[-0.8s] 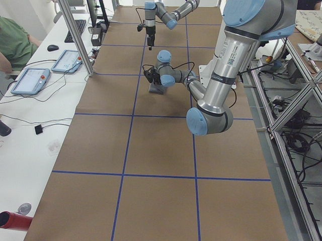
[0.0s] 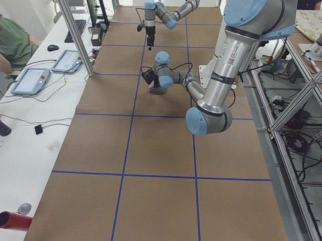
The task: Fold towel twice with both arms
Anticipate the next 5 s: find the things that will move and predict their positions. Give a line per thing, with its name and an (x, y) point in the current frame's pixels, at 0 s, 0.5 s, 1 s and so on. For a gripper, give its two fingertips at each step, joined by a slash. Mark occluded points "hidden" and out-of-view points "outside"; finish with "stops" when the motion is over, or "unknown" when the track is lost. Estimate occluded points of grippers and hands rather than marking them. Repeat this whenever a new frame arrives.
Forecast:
robot's left gripper: (154, 87)/(151, 83) (153, 88)/(146, 79) (156, 84)/(149, 75) (154, 84)/(147, 75) (152, 86)/(145, 77) (150, 89)/(143, 80) (146, 90)/(140, 81) (136, 90)/(130, 81) (121, 96)/(120, 86) (108, 113)/(112, 102) (103, 135)/(111, 121)
robot's right gripper: (150, 50)/(152, 47) (150, 50)/(152, 47) (150, 50)/(152, 47) (150, 50)/(152, 47) (150, 50)/(152, 47) (150, 50)/(152, 47) (149, 49)/(151, 46) (144, 43)/(146, 40) (140, 32)/(140, 27) (140, 14)/(139, 8) (148, 1)/outside

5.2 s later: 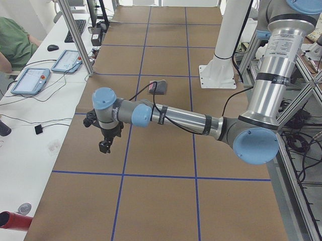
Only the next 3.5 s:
robot's left gripper: (108, 150)/(118, 136) (122, 172)/(132, 157) (128, 171)/(135, 154) (135, 171)/(140, 154) stops
robot's right gripper: outside (157, 2)/outside (158, 3)/outside (158, 3)/outside (162, 2)/outside stops

